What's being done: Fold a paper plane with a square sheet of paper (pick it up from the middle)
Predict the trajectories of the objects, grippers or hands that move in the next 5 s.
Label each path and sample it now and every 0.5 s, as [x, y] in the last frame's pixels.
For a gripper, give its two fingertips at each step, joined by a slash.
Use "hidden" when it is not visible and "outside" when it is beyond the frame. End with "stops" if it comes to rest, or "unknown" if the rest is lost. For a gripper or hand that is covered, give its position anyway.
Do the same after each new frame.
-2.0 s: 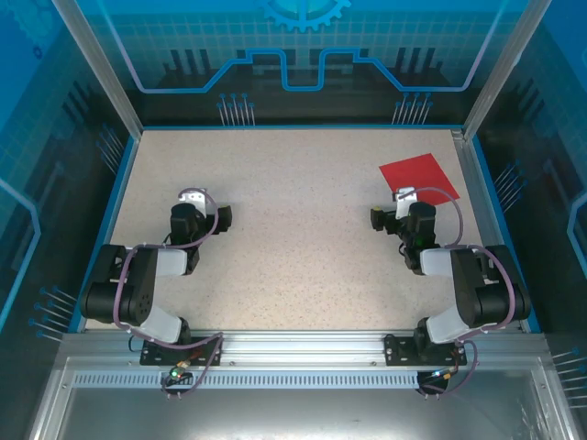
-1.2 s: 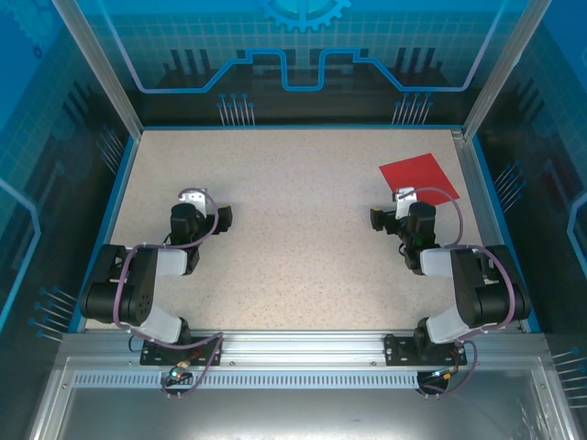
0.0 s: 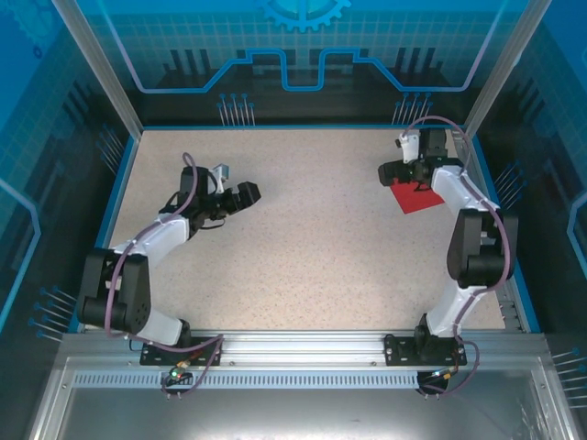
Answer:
red paper sheet: [418, 182] [418, 182] [418, 182] [413, 183] [405, 191] [385, 201] [370, 207] [362, 215] [361, 216] [361, 216] [356, 220]
robot's left gripper: [238, 203]/[259, 193] [261, 204]/[280, 193] [270, 200]/[288, 189] [272, 203]/[290, 192] [273, 203]/[291, 193] [272, 207]/[290, 197] [271, 210]/[289, 201] [266, 215]/[284, 209] stops
robot's right gripper: [384, 174]/[412, 168] [402, 185]/[429, 182] [401, 191]/[426, 188] [395, 194]/[420, 189] [387, 203]/[412, 194] [368, 211]/[391, 203] [347, 221]/[370, 213] [325, 242]/[349, 233] [354, 216]/[381, 212] [352, 218]/[377, 212] [340, 222]/[364, 217]

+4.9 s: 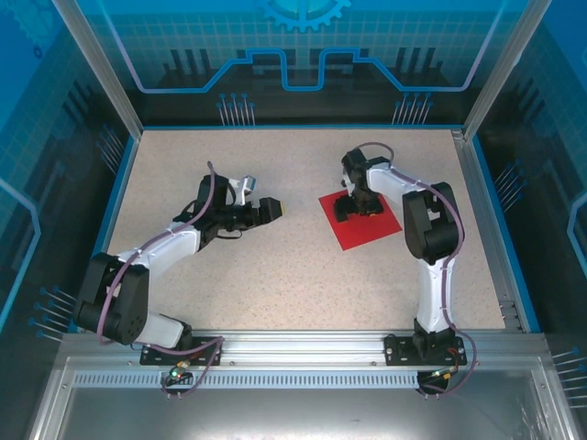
red paper sheet: [360, 216] [344, 229] [323, 246] [314, 253] [314, 253] [314, 252] [314, 252] [311, 249] [303, 244] [296, 239] [296, 240]
robot's left gripper: [265, 217]/[284, 211] [265, 218]/[283, 212] [257, 233]/[277, 225] [251, 242]/[272, 234] [249, 247]/[271, 238] [250, 249]/[271, 240] [251, 251]/[273, 242] [251, 251]/[273, 242] [250, 251]/[272, 243] [240, 238]/[263, 231] [257, 242]/[278, 233]
robot's right gripper: [342, 221]/[367, 216] [330, 230]/[354, 225] [295, 255]/[322, 250] [300, 254]/[329, 250] [300, 253]/[328, 247] [300, 251]/[326, 247] [301, 250]/[325, 247] [304, 249]/[318, 246] [305, 244]/[312, 242] [283, 222]/[287, 222] [305, 240]/[309, 241]

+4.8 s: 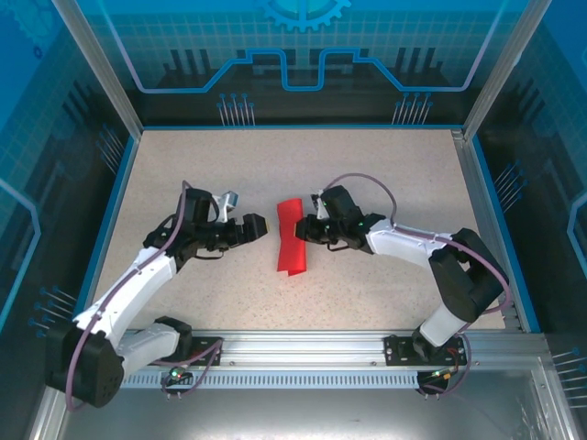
red paper sheet: [292, 236] [302, 245] [311, 251] stops
robot's left gripper: [246, 237]/[268, 229] [275, 244]/[295, 237] [285, 244]/[301, 238] [290, 245]/[301, 241] [291, 246]/[301, 242] [292, 248]/[301, 245] [293, 248]/[301, 245] [295, 253]/[303, 250] stops
robot's right gripper: [296, 231]/[300, 232] [315, 244]/[319, 245] [317, 249]/[322, 251] stops

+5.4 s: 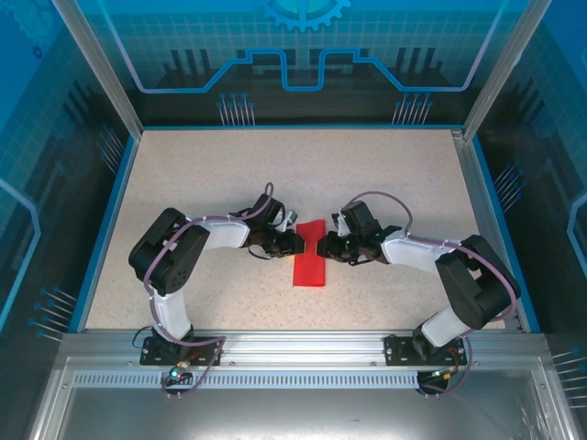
robot's right gripper: [317, 251]/[322, 253] [317, 253]/[320, 253] [319, 255]/[321, 256] [314, 241]/[315, 242] [323, 241]/[325, 241] [318, 239]/[319, 239] [319, 234]/[321, 234] [326, 229]/[327, 229] [324, 226]/[326, 226] [316, 256]/[318, 256] [317, 261]/[318, 261]

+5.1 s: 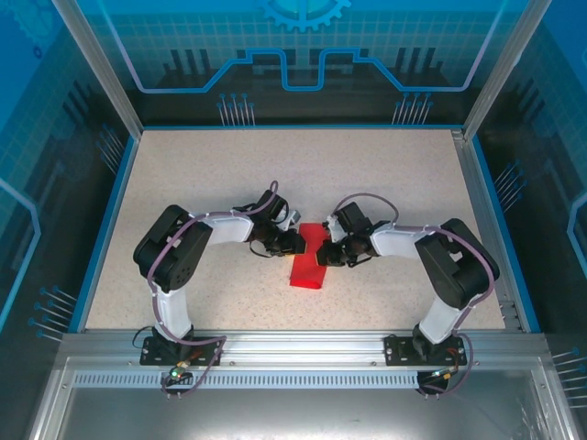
robot's right gripper: [318, 262]/[319, 262] [322, 272]/[323, 272] [313, 270]/[314, 270] [316, 279]/[317, 279] [323, 291]/[324, 291] [311, 282]/[312, 282] [314, 294]/[315, 294] [320, 272]/[321, 272] [320, 249]/[321, 250] [321, 244]/[323, 245] [333, 237]/[334, 238]

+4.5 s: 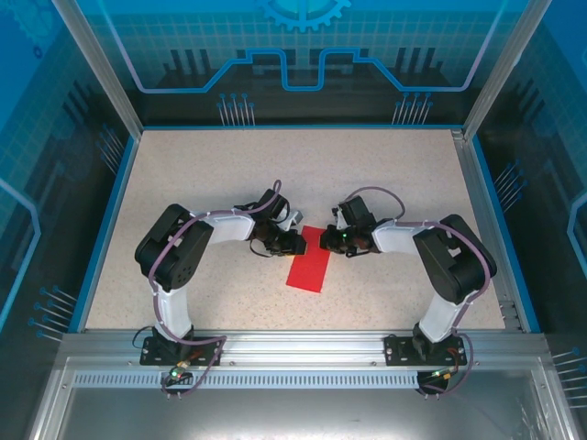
robot's left gripper: [298, 255]/[304, 255] [298, 255]/[304, 255] [298, 255]/[304, 255] [298, 255]/[304, 255] [298, 255]/[304, 255] [299, 254]/[307, 254] [290, 246]/[304, 246] [272, 273]/[289, 271] [278, 275]/[294, 272] [292, 270]/[303, 268] [293, 271]/[301, 270]
robot's right gripper: [322, 244]/[323, 244] [334, 237]/[335, 237] [319, 234]/[320, 235] [327, 230]/[328, 230] [338, 229]/[339, 229] [327, 259]/[329, 259] [324, 267]/[330, 268] [323, 268]/[327, 269] [321, 270]/[326, 271] [320, 268]/[326, 270] [317, 267]/[324, 270]

